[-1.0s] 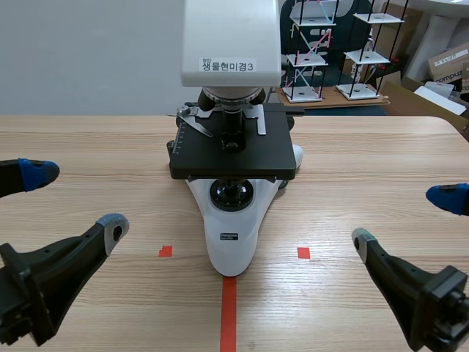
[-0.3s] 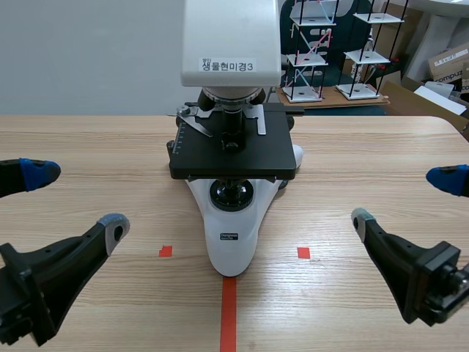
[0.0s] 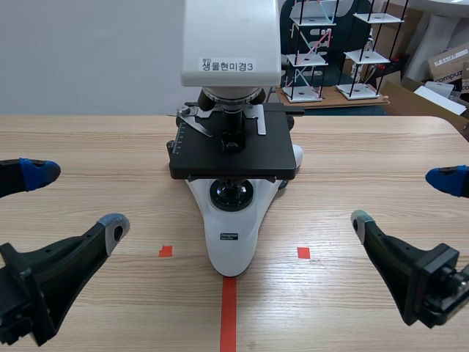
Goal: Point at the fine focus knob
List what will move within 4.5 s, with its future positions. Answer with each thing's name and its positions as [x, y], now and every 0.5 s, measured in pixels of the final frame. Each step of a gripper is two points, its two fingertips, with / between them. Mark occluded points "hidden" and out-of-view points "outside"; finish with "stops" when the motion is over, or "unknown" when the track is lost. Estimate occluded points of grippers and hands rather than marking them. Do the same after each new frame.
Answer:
robot's right gripper: [357, 217]/[430, 177] [387, 193]/[434, 172] [412, 151]/[412, 151] [367, 124]/[367, 124] [340, 124]/[341, 124] stops

